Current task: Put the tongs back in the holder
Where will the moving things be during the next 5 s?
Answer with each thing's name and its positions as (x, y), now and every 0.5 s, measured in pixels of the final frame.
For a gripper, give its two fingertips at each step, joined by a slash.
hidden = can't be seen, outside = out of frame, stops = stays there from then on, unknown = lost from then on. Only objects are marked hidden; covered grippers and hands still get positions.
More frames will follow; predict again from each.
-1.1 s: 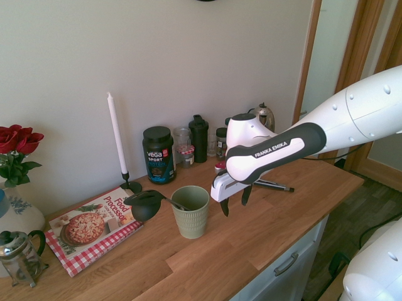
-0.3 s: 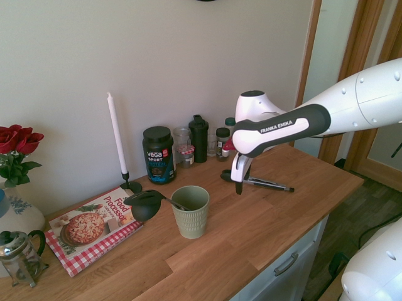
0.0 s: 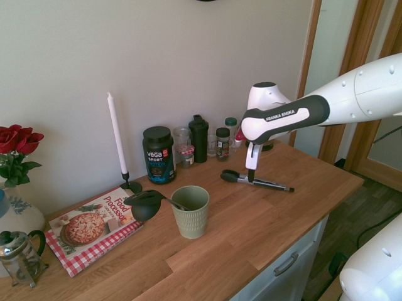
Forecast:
metal tongs with black tips: (254, 181) (254, 181) (254, 181) (255, 180) (255, 181) (254, 182) (252, 176) (249, 153) (225, 140) (195, 135) (181, 144)
robot gripper: (251, 182)/(253, 169) (248, 190)/(251, 177) (248, 192)/(252, 179) (248, 190)/(252, 180) (248, 188)/(250, 181) (248, 186)/(249, 181) (245, 178)/(248, 173) (243, 155)/(246, 150) (219, 138)/(223, 135) (188, 133)/(194, 130) (174, 142)/(181, 139)

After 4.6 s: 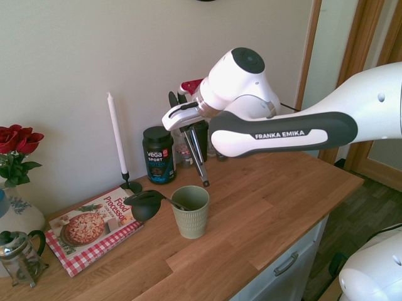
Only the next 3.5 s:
metal tongs with black tips: (189, 134) (178, 147) (173, 150) (172, 154) (174, 161) (177, 169) (183, 177) (182, 180)
robot gripper: (183, 132)/(189, 130) (172, 144)/(179, 142) (167, 148)/(174, 145) (166, 152)/(172, 149) (167, 158)/(174, 155) (170, 165)/(177, 162) (174, 173)/(183, 169) (170, 177)/(189, 169)

